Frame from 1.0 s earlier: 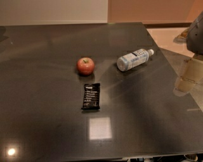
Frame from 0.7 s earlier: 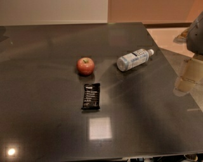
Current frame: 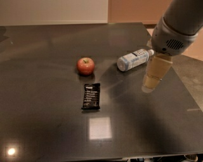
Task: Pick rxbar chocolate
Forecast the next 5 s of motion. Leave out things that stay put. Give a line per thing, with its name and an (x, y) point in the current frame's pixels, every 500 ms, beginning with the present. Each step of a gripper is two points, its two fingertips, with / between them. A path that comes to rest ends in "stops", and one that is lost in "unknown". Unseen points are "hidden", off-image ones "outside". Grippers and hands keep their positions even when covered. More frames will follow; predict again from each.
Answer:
robot gripper: (147, 90)/(148, 45) (124, 92)/(136, 50) (104, 90)/(128, 56) (93, 90)/(127, 60) (88, 88)/(128, 62) (86, 88)/(127, 64) (82, 87)/(126, 69) (77, 88)/(122, 76) (73, 90)/(119, 81) (72, 92)/(118, 84) (71, 92)/(118, 86)

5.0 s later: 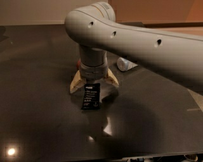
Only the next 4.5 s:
black chocolate RXBAR: (91, 97) (91, 97) (91, 97) (92, 96) (92, 96) (90, 95) (89, 94) (87, 92) (84, 85) (81, 76)
robot gripper: (71, 92)/(118, 86) (74, 94)/(114, 90) (77, 96)/(110, 93) (82, 96)/(103, 94) (84, 95)/(100, 94) (84, 93)/(98, 93) (82, 92)/(96, 91) (80, 89)/(94, 88) (76, 82)/(92, 82) (72, 73)/(89, 73)

